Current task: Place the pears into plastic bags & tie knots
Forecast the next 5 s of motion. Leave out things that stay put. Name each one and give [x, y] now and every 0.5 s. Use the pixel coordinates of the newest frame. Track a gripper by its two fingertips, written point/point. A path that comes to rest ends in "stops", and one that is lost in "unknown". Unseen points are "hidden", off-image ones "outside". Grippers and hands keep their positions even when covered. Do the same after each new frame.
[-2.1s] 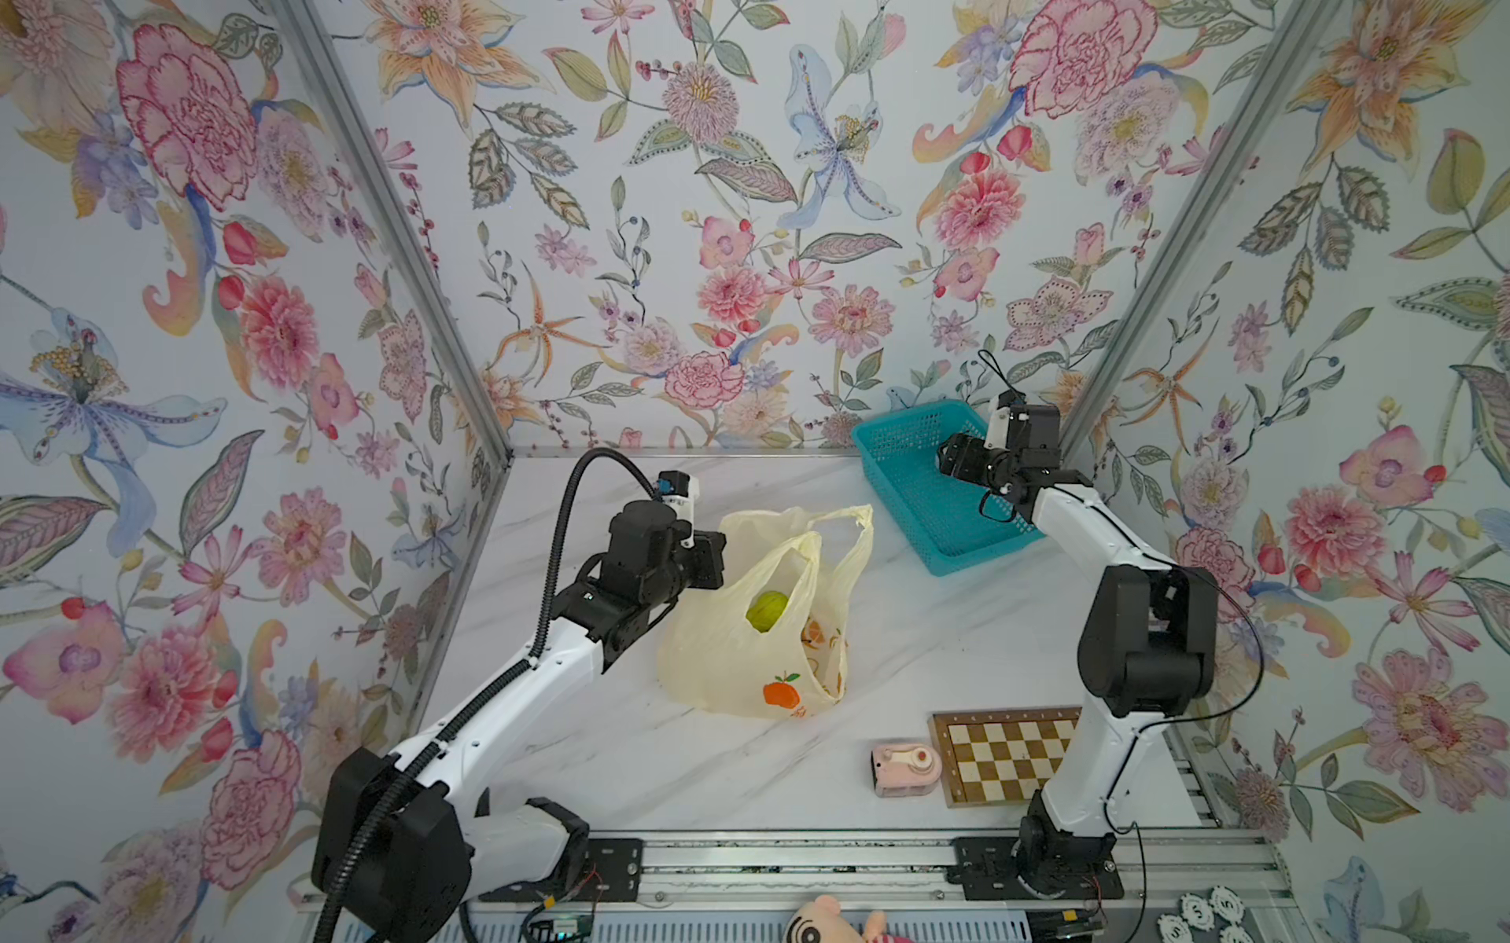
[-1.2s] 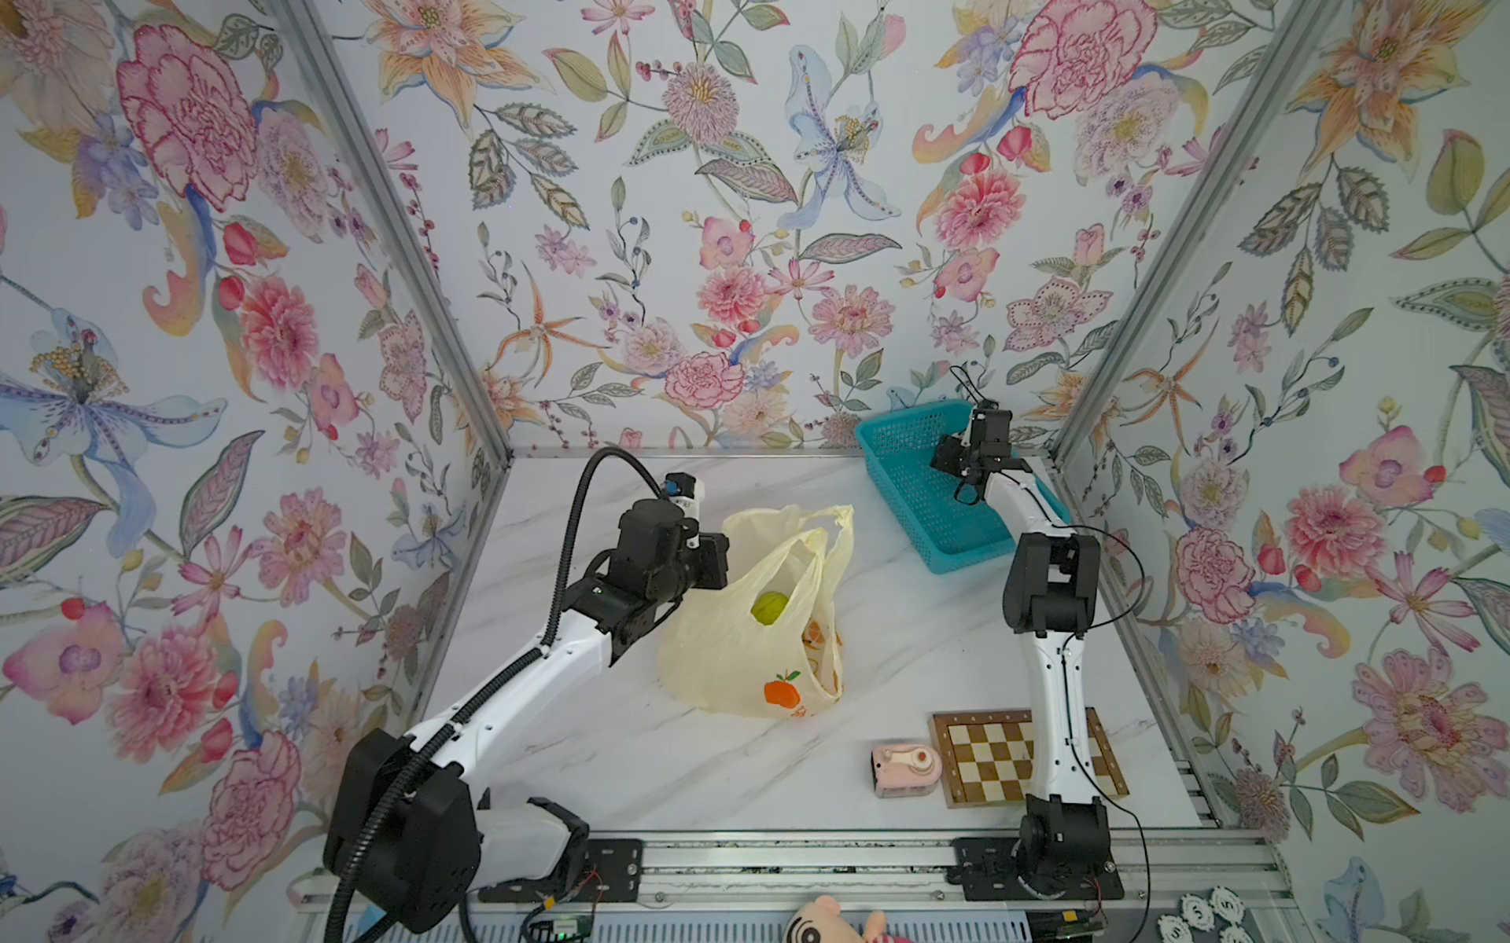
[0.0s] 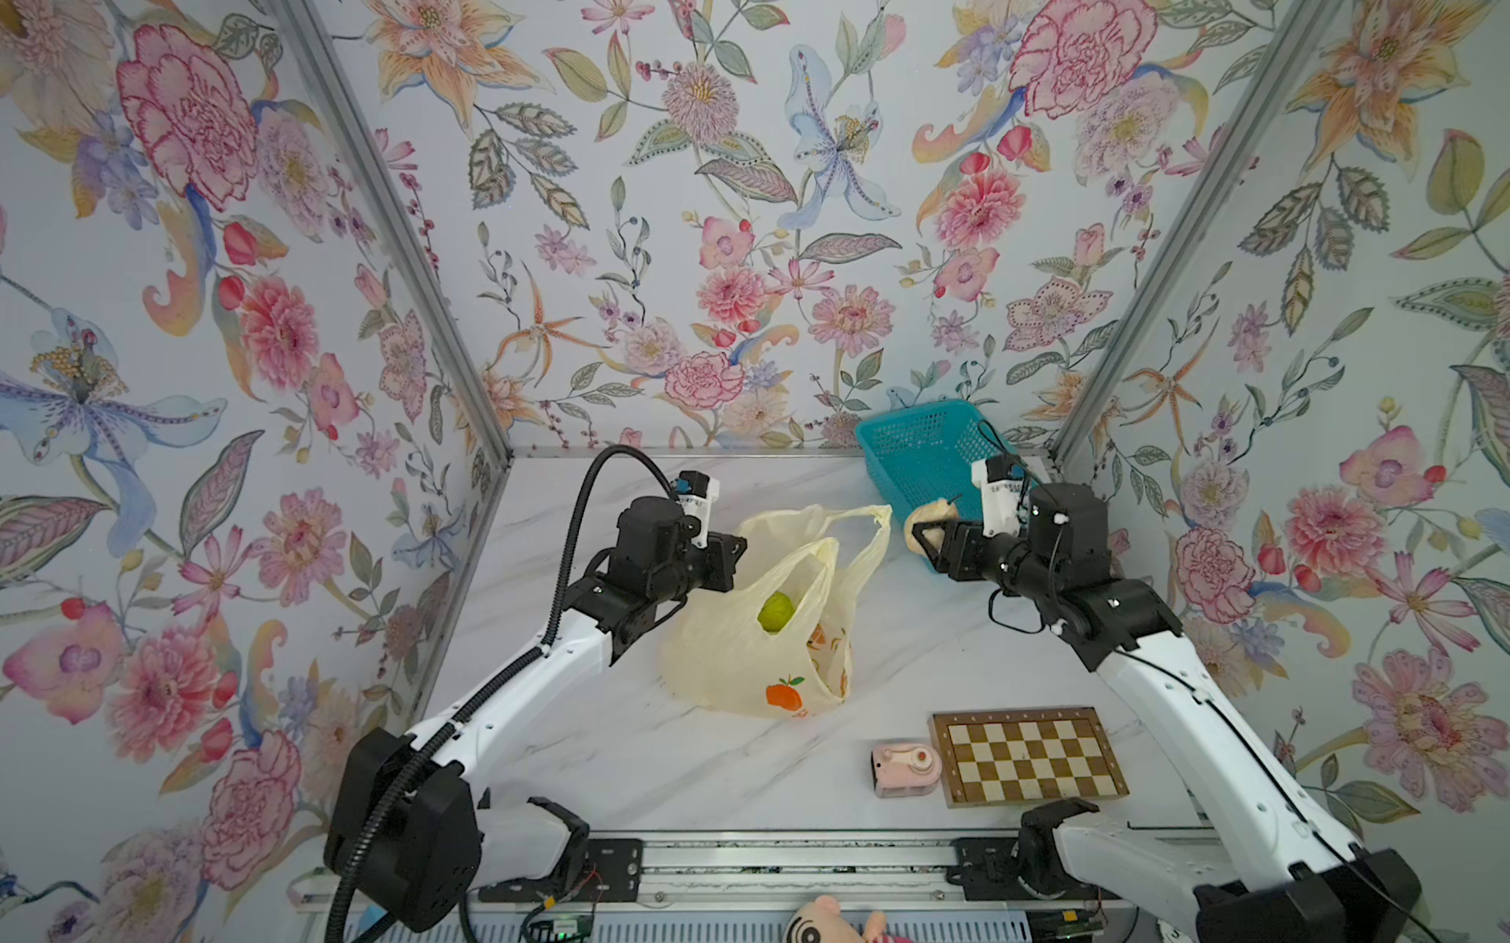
yellow plastic bag with orange print: [764, 618] [764, 618] [764, 616] [764, 615] [764, 615] [766, 612] [770, 604] [769, 595] [763, 586] stops
beige pear: [932, 528] [861, 641] [830, 644] [821, 649] [819, 650] [819, 644] [821, 634] hidden hidden hidden hidden
robot's left gripper: [747, 544]/[747, 544] [750, 546]/[750, 546] [750, 546]/[750, 546] [750, 546]/[750, 546] [750, 546]/[750, 546] [750, 545]/[750, 545] [755, 497]/[771, 501] [671, 466]/[714, 489] [705, 487]/[751, 510] [685, 477]/[734, 502] [720, 482]/[751, 499]
robot's right gripper: [916, 529]/[944, 529] [844, 654]/[867, 639] [797, 639]/[833, 625] [816, 604]/[850, 589] [825, 547]/[842, 541] [822, 547]/[822, 546] [800, 513]/[800, 513] [770, 495]/[770, 495] [741, 480]/[741, 480] stops

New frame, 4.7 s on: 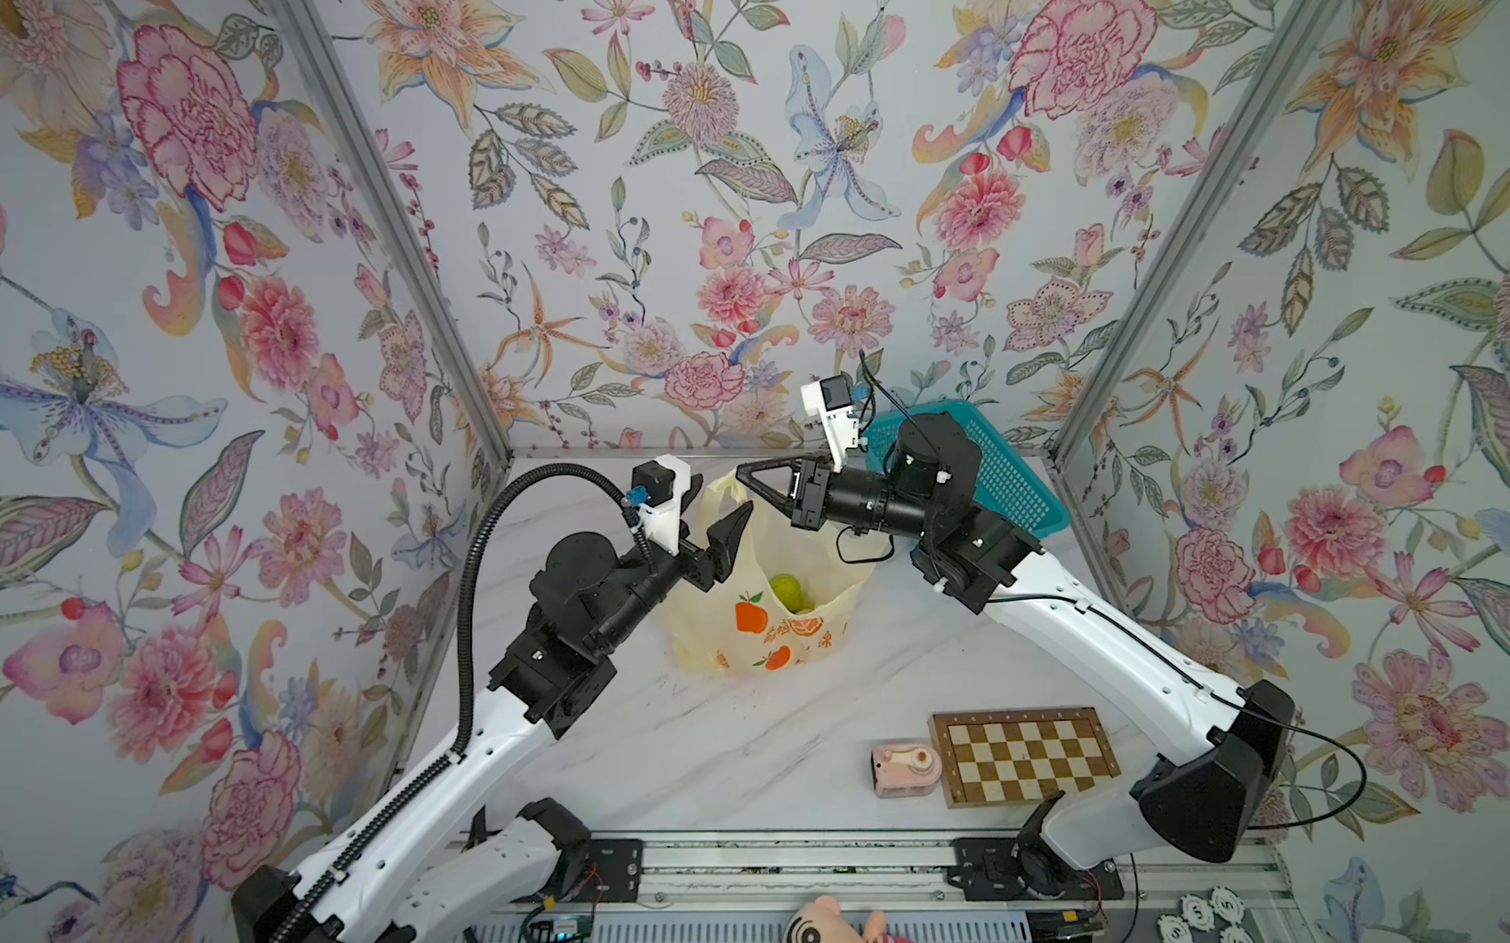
yellow plastic bag with orange print: [760, 582] [762, 580] [755, 579] [747, 574] [733, 580] [729, 582] [729, 582] [755, 573] [795, 614] [794, 634] [792, 645]
beige pear: hidden hidden hidden hidden [748, 606] [748, 606] [746, 606] hidden hidden hidden [790, 658]
green pear: [788, 592] [788, 592] [784, 592] [779, 590] [777, 591] [776, 592] [774, 589] [783, 578] hidden hidden [814, 652]
robot's left gripper: [707, 480]/[751, 505] [728, 477]/[760, 496] [739, 487]/[739, 487] [685, 472]/[685, 472] [678, 477]/[678, 477] [676, 478]/[676, 478] [676, 481]/[676, 481] [692, 477]/[692, 477] [789, 492]/[789, 492] [772, 520]/[794, 557] [751, 553]/[769, 593]
robot's right gripper: [740, 473]/[740, 473] [735, 470]/[735, 470] [744, 468]/[754, 462] [886, 497]/[914, 465] [865, 521]/[879, 474] [818, 529]/[811, 469] [805, 505]/[801, 490] [840, 479]/[840, 479] [840, 531]/[840, 531] [824, 566]/[824, 565] [824, 566]/[824, 566]

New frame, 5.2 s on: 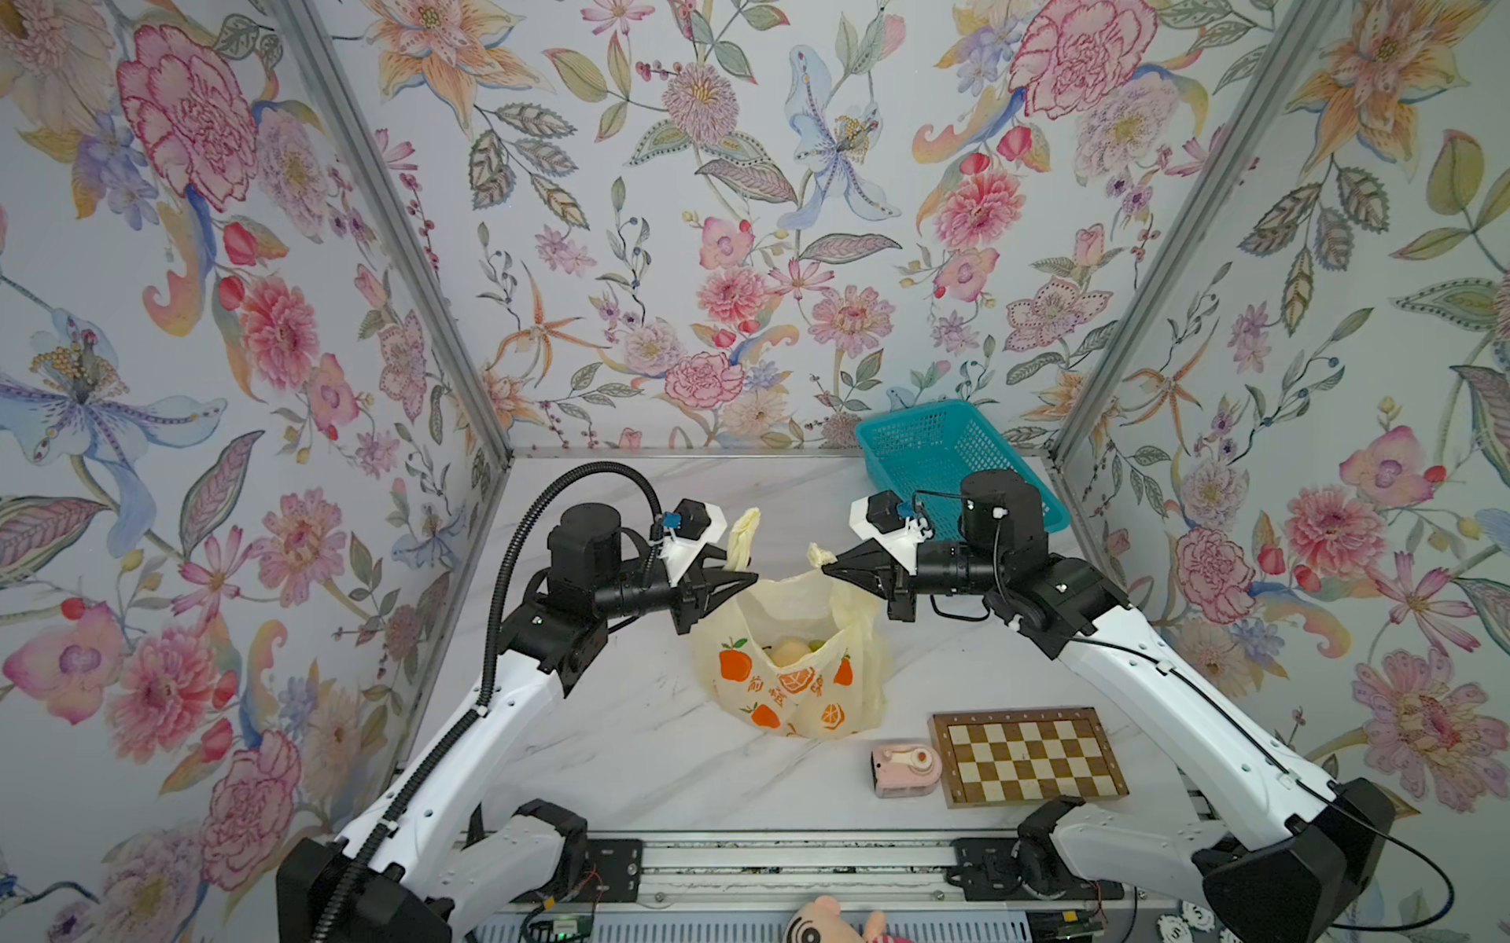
green pear: [814, 651] hidden hidden hidden hidden hidden hidden hidden hidden [800, 648] [792, 627]
robot's right gripper: [823, 568]/[823, 568] [772, 567]/[772, 567] [761, 574]/[761, 574] [757, 573]/[757, 573] [758, 579]/[758, 579] [758, 592]/[759, 573] [777, 552]/[794, 527] [762, 540]/[771, 536] [782, 520]/[782, 520] [810, 549]/[810, 549] [783, 626]/[783, 626]

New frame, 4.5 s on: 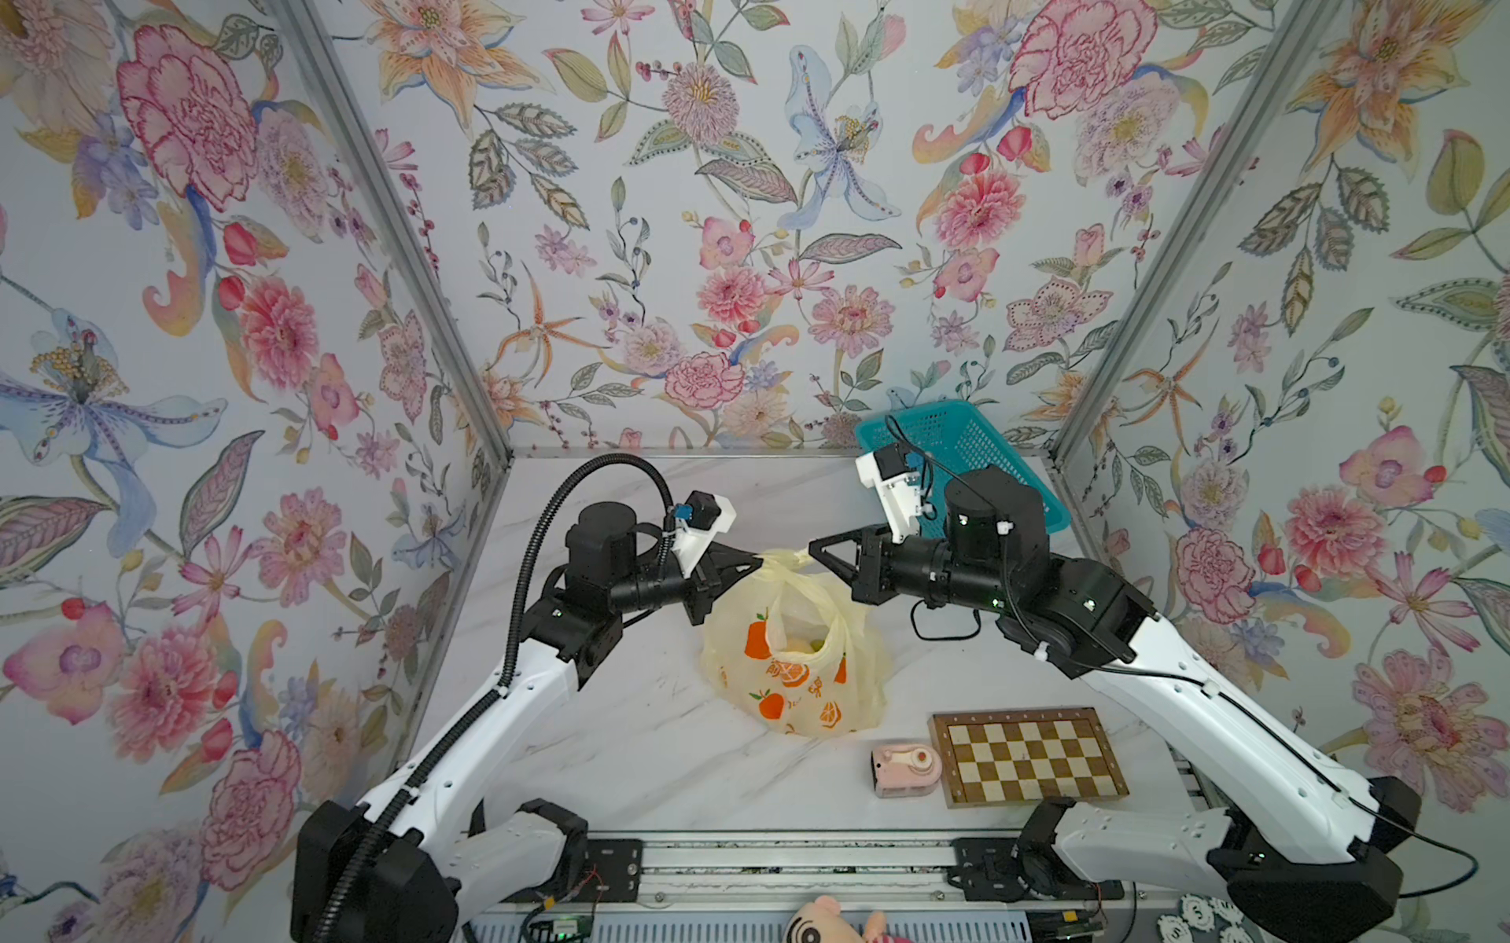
yellow plastic bag with orange print: [793, 644] [776, 637] [759, 630] [747, 637] stops
green pear: [800, 648] [792, 627] [784, 605] hidden hidden hidden hidden hidden hidden hidden hidden
robot's left gripper: [759, 560]/[759, 560] [757, 568]/[757, 568] [756, 566]/[756, 566] [777, 585]/[777, 585] [710, 557]/[754, 585] [721, 562]/[747, 575] [683, 539]/[730, 558] [684, 577]/[705, 582] [703, 573]/[710, 576] stops
robot's right gripper: [810, 549]/[810, 549] [783, 626]/[783, 626] [771, 548]/[771, 548] [725, 564]/[725, 564] [713, 590]/[713, 590] [694, 609]/[694, 609] [695, 583]/[695, 583] [700, 575]/[700, 575] [703, 578]/[703, 576] [742, 592]/[747, 576] [745, 638]/[754, 611]

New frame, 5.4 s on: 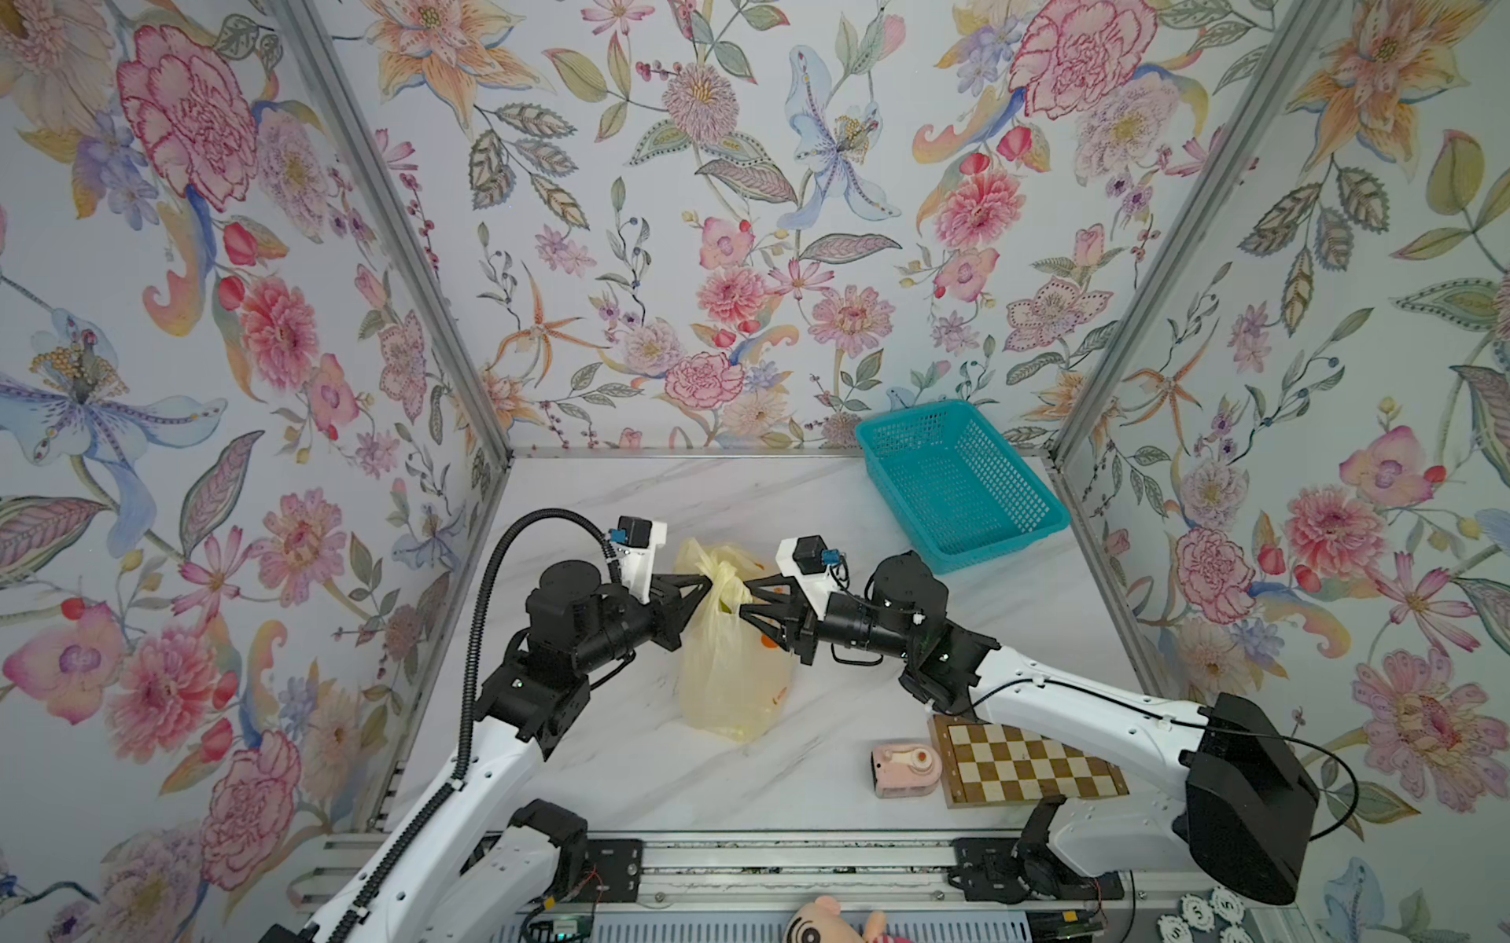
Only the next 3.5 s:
robot's left gripper: [712, 581]/[712, 581] [697, 579]/[697, 579] [621, 593]/[621, 593] [638, 597]/[638, 597] [549, 578]/[609, 560] [526, 607]/[587, 595] [541, 579]/[602, 574] unknown
robot's right gripper: [734, 605]/[741, 586] [747, 596]/[747, 596] [849, 608]/[849, 608] [893, 611]/[894, 611] [956, 568]/[1017, 569] [967, 602]/[1026, 603] [961, 582]/[1019, 583] unknown

